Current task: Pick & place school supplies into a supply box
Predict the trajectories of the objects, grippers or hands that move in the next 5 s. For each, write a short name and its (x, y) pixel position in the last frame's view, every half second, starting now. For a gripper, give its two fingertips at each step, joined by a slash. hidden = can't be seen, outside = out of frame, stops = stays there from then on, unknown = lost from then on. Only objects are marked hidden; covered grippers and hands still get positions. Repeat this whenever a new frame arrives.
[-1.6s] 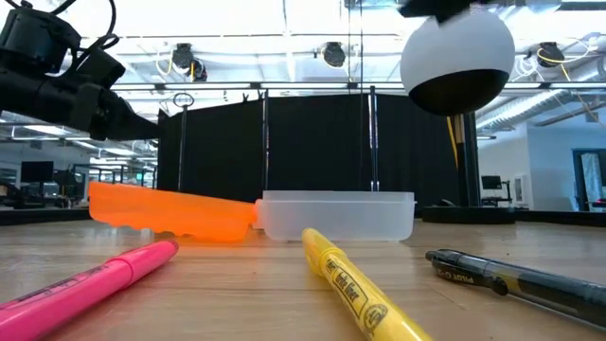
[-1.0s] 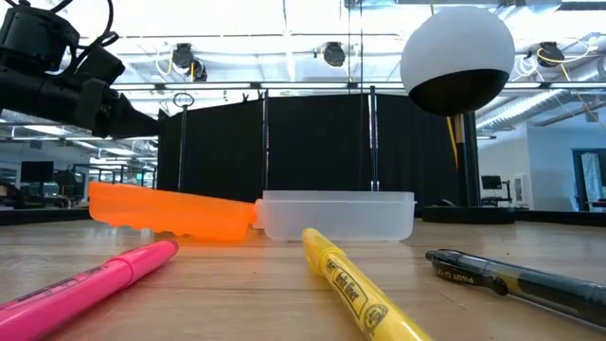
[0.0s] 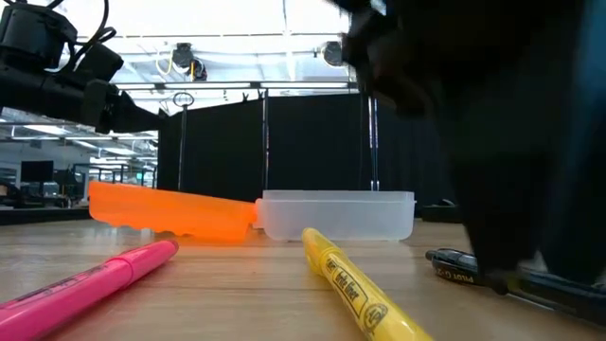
black pen: (530, 282) (541, 274) (551, 266) (476, 173) (339, 75) (303, 160) (308, 197) hidden hidden hidden hidden
robot's left gripper: (173, 126)/(173, 126) (171, 132)/(171, 132) (168, 144)/(168, 144) (166, 149)/(166, 149) (167, 147)/(166, 147) (167, 145)/(167, 144) (168, 144)/(167, 144) (167, 146)/(167, 146) (164, 154)/(164, 154) (173, 124)/(173, 124) (173, 125)/(173, 124)
robot's right gripper: (486, 267)/(559, 286) outside outside (514, 221)/(519, 222) (307, 61)/(311, 65) (284, 181)/(287, 182) (295, 220)/(302, 222) (292, 132)/(308, 142) (351, 26)/(352, 27) (416, 65)/(416, 66) (450, 31)/(450, 31)

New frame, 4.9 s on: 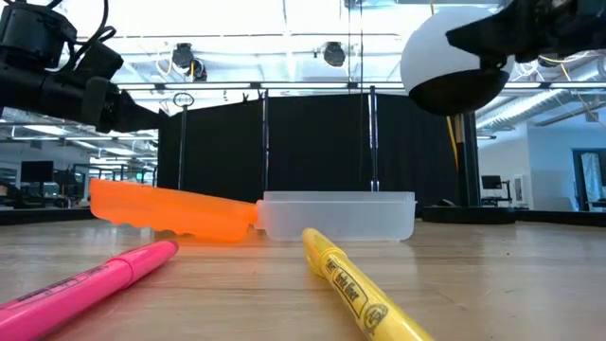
pink highlighter: (78, 292) (78, 292) (78, 292) (78, 292) (78, 292) (78, 292) (78, 292) (78, 292) (82, 289) (102, 277) (118, 253)
robot's left gripper: (173, 124)/(173, 124) (171, 135)/(171, 134) (175, 115)/(175, 114) (181, 62)/(181, 62) outside (144, 13)/(145, 13) outside (17, 148)/(94, 131) outside/(114, 292) outside/(77, 318) (44, 309)/(54, 310)
robot's right gripper: (443, 33)/(443, 33) (472, 53)/(472, 53) (482, 55)/(482, 55) (482, 55)/(482, 55) (482, 50)/(482, 50) (482, 47)/(482, 47) (482, 34)/(482, 34) (483, 23)/(483, 23) (483, 24)/(483, 24) (482, 36)/(482, 36) (482, 53)/(482, 53)

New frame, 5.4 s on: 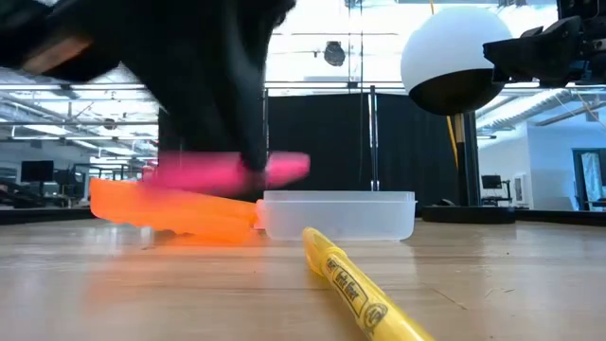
pink highlighter: (227, 170) (331, 132) (331, 164) (331, 196) (345, 220) (369, 228) (375, 229) stops
robot's left gripper: (215, 186)/(224, 183) (331, 128)/(335, 127) (320, 164)/(323, 164) (319, 191)/(323, 191) (326, 198)/(344, 195) (343, 129)/(362, 120) (214, 6)/(215, 6) outside (191, 25)/(191, 24) (165, 90)/(165, 90) (168, 98)/(168, 98)
robot's right gripper: (482, 56)/(482, 56) (482, 53)/(482, 53) (482, 65)/(482, 65) (482, 68)/(482, 68) (482, 68)/(482, 68) (482, 67)/(482, 67) (481, 44)/(481, 44) (482, 25)/(482, 25) (482, 19)/(482, 19) (479, 31)/(479, 31) (458, 57)/(458, 57)

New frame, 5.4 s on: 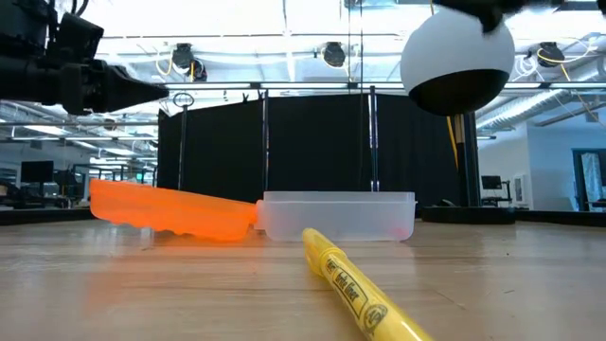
yellow highlighter: (363, 296) (363, 296) (363, 296) (363, 296) (363, 296) (413, 285) (463, 273) (479, 268) (442, 231) (315, 85) hidden
robot's left gripper: (169, 91)/(169, 91) (170, 104)/(169, 104) (170, 100)/(170, 100) (170, 100)/(170, 100) (170, 101)/(170, 101) (170, 106)/(169, 105) stops
robot's right gripper: (433, 2)/(433, 2) outside outside (232, 79)/(325, 146) (257, 132)/(359, 185) (293, 295)/(394, 326) outside outside (471, 316)/(474, 316) (301, 92)/(304, 94) (313, 208)/(316, 210)

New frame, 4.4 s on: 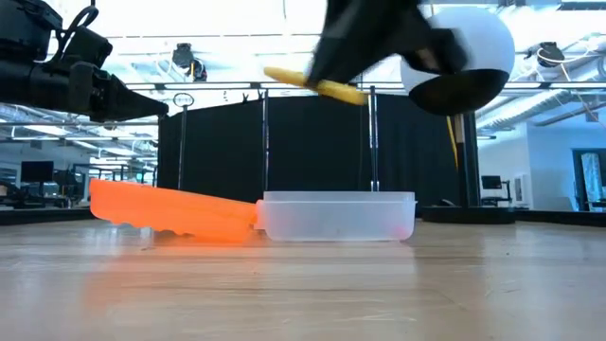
robot's left gripper: (169, 109)/(169, 108) (169, 109)/(169, 108) (170, 104)/(169, 104) (170, 104)/(169, 104) (167, 121)/(167, 122) (158, 109)/(157, 109) (150, 78)/(150, 78) (148, 73)/(148, 73) (145, 76)/(145, 76) (142, 81)/(142, 81) (140, 92)/(140, 92)
robot's right gripper: (312, 96)/(316, 99) (312, 188)/(315, 189) (318, 218)/(335, 227) (312, 103)/(329, 121) (353, 41)/(353, 42) (396, 106)/(396, 106) (447, 17)/(447, 17) (482, 44)/(482, 44) (487, 54)/(487, 54) (496, 60)/(496, 60) (466, 95)/(466, 95)

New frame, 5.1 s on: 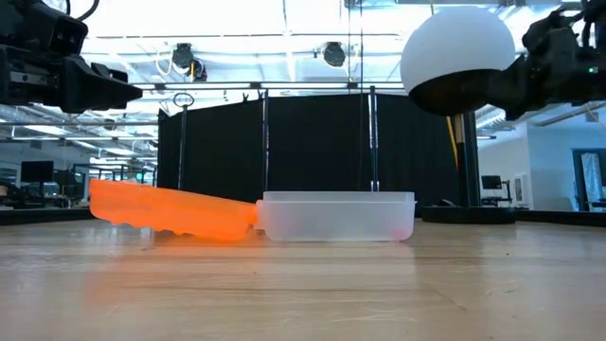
robot's left gripper: (140, 92)/(139, 92) (141, 73)/(141, 73) (127, 65)/(127, 65) (128, 71)/(128, 71) stops
robot's right gripper: (463, 104)/(463, 104) (472, 73)/(472, 73) (478, 67)/(478, 67) (494, 57)/(494, 57) (491, 82)/(491, 82) (491, 72)/(491, 72) stops

